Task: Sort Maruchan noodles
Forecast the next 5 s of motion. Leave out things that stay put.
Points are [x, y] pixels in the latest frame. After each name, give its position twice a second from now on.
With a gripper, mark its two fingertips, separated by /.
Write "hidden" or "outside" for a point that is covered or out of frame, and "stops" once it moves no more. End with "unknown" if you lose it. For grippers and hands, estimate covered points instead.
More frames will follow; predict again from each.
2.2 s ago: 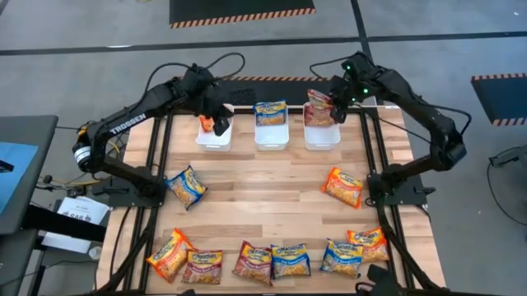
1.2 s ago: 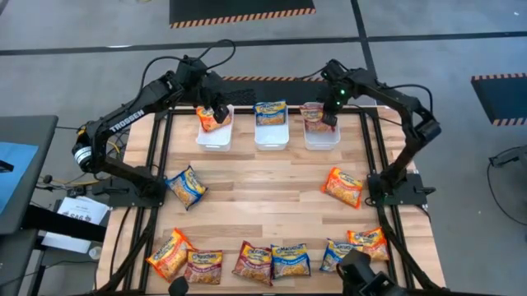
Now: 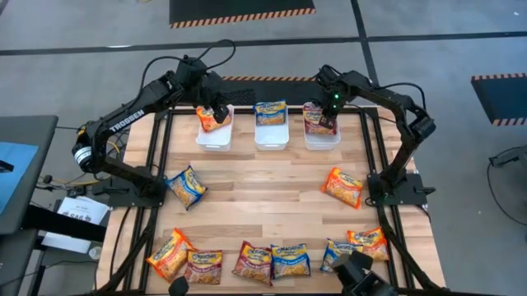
robot's left gripper: [232, 101]/[232, 101] [231, 101]/[231, 101] [231, 100]/[231, 100] [230, 99]/[230, 99] [233, 103]/[233, 103] [219, 128]/[219, 128] [211, 148]/[211, 148] [220, 153]/[220, 153] [221, 174]/[220, 175] [222, 184]/[222, 186] [218, 189]/[218, 192]
robot's right gripper: [326, 118]/[327, 115] [326, 117]/[328, 115] [327, 118]/[329, 114] [326, 114]/[330, 107] [311, 129]/[314, 125] [299, 164]/[301, 158] [299, 176]/[300, 168] [315, 204]/[314, 197] [315, 227]/[314, 219] [302, 232]/[299, 223] [292, 240]/[290, 229]

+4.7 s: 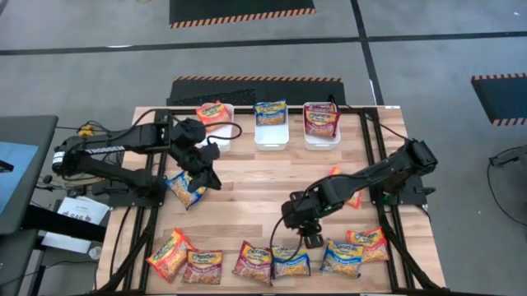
blue noodle packet: [291, 261] [291, 261] [290, 262] [290, 263] [290, 254] [283, 229] [271, 189] [268, 120] [267, 104] [266, 101] [267, 112]
robot's left gripper: [221, 185]/[221, 188] [217, 193]/[217, 196] [216, 196]/[215, 199] [216, 195]/[215, 198] [216, 194]/[215, 197] [219, 184]/[219, 188] [223, 163]/[224, 166] [226, 136]/[228, 139] [222, 123]/[224, 126] [219, 118]/[221, 120] [218, 118]/[221, 120]
robot's right gripper: [298, 235]/[296, 226] [288, 245]/[286, 234] [289, 254]/[288, 242] [291, 259]/[291, 250] [291, 255]/[291, 255] [285, 228]/[285, 228] [278, 187]/[278, 187] [274, 125]/[274, 125] [273, 84]/[273, 84] [269, 97]/[269, 97] [270, 109]/[270, 109]

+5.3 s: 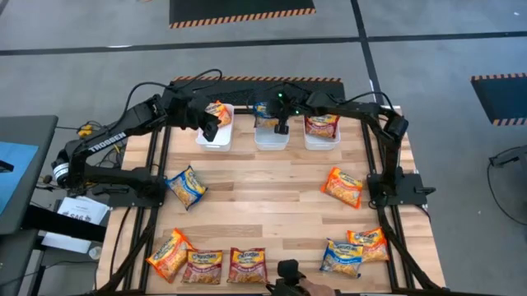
blue noodle packet: [268, 114] [268, 115] [269, 119] [269, 122] [270, 125] stops
robot's left gripper: [218, 118]/[221, 120] [218, 118]/[221, 120] [218, 118]/[221, 120] [218, 118]/[221, 121] [218, 118]/[221, 121] [219, 129]/[220, 131] [217, 152]/[218, 155] [213, 190]/[212, 192] [224, 203]/[224, 207] [239, 228]/[238, 232] [242, 243]/[242, 247]
robot's right gripper: [272, 113]/[272, 113] [273, 110]/[273, 110] [274, 118]/[274, 118] [275, 116]/[274, 113] [272, 116]/[271, 109] [276, 106]/[277, 99] [285, 134]/[287, 128] [291, 176]/[293, 170] [296, 202]/[299, 195] [302, 206]/[305, 198] [303, 208]/[306, 200]

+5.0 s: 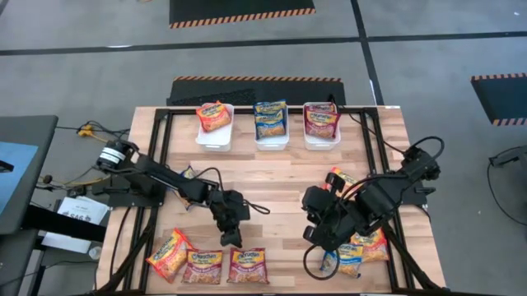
maroon noodle packet: [248, 266] [248, 266] [248, 266] [248, 266] [247, 266] [244, 262] [242, 241] [240, 226] [242, 217] [245, 207] [246, 204]
robot's left gripper: [242, 243]/[242, 247] [241, 246]/[241, 251] [240, 250]/[240, 255] [240, 251]/[240, 256] [240, 255]/[240, 255] [237, 252]/[237, 252] [232, 229]/[232, 229] [233, 212]/[233, 212] [234, 207]/[234, 207] [236, 196]/[236, 196] [239, 193]/[239, 193]
robot's right gripper: [303, 208]/[306, 200] [302, 209]/[305, 201] [301, 209]/[304, 201] [300, 209]/[303, 201] [300, 209]/[303, 201] [297, 203]/[301, 196] [282, 189]/[285, 182] [271, 154]/[274, 146] [267, 104]/[268, 96] [275, 98]/[276, 92] [279, 137]/[278, 132]

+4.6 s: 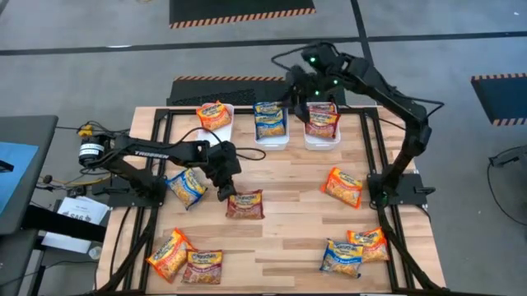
maroon noodle packet: [245, 205] [246, 204] [246, 204] [247, 203] [247, 203] [247, 203] [248, 203] [249, 203] [251, 202] [253, 203] [265, 186]
robot's left gripper: [237, 194]/[237, 194] [239, 193]/[239, 193] [239, 193]/[239, 193] [239, 193]/[239, 193] [239, 193]/[239, 193] [239, 193]/[239, 193] [240, 193]/[240, 193] [243, 191]/[243, 191] [245, 188]/[245, 188] [246, 188]/[246, 188] [251, 171]/[251, 171]
robot's right gripper: [277, 107]/[277, 101] [280, 137]/[278, 131] [285, 141]/[285, 132] [300, 166]/[300, 159] [282, 181]/[281, 173] [271, 182]/[271, 175] [260, 190]/[261, 183] [259, 193]/[259, 186] [260, 197]/[260, 189] [259, 198]/[259, 198] [272, 184]/[272, 184]

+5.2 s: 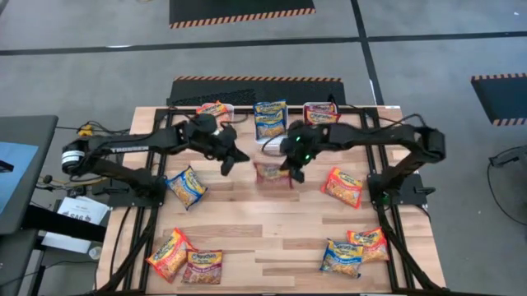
maroon noodle packet: [273, 174] [288, 160] [303, 145] [318, 130] [319, 132] stops
robot's left gripper: [250, 158]/[250, 158] [248, 147]/[248, 147] [248, 144]/[248, 144] [245, 136]/[245, 136] [245, 137]/[245, 137] [237, 145]/[237, 145] [223, 175]/[224, 176] [214, 203]/[215, 205] [201, 224]/[202, 228] [187, 228]/[189, 233] [171, 225]/[174, 229]
robot's right gripper: [280, 169]/[280, 169] [310, 123]/[310, 123] [327, 118]/[327, 118] [322, 127]/[322, 126] [324, 130]/[325, 126] [321, 117]/[324, 109] [320, 113]/[324, 105] [318, 127]/[321, 119] [309, 151]/[312, 143] [306, 191]/[308, 182] [294, 213]/[296, 204]

